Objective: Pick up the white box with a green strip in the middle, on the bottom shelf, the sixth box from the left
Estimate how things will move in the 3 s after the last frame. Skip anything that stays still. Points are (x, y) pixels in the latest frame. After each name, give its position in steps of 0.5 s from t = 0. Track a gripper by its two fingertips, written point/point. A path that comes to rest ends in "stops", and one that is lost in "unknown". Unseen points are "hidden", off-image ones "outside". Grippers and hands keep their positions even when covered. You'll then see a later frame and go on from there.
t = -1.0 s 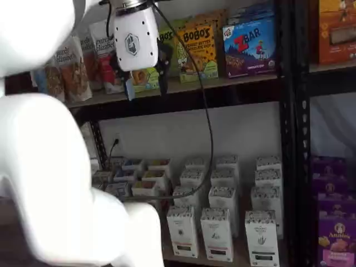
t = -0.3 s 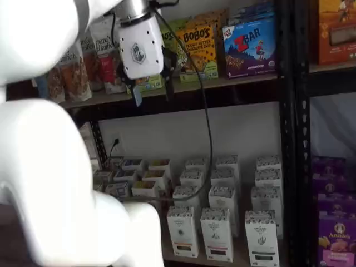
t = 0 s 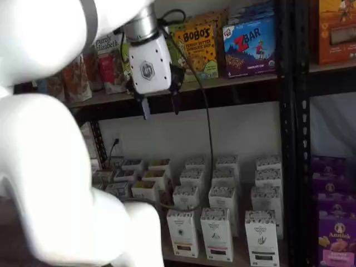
gripper: (148, 114)/(176, 110) (163, 141)/(189, 139) (174, 164)/(199, 162) (182, 185)/(206, 184) (191, 202)/(215, 202) (198, 210)/(221, 211) (205, 212)/(227, 211)

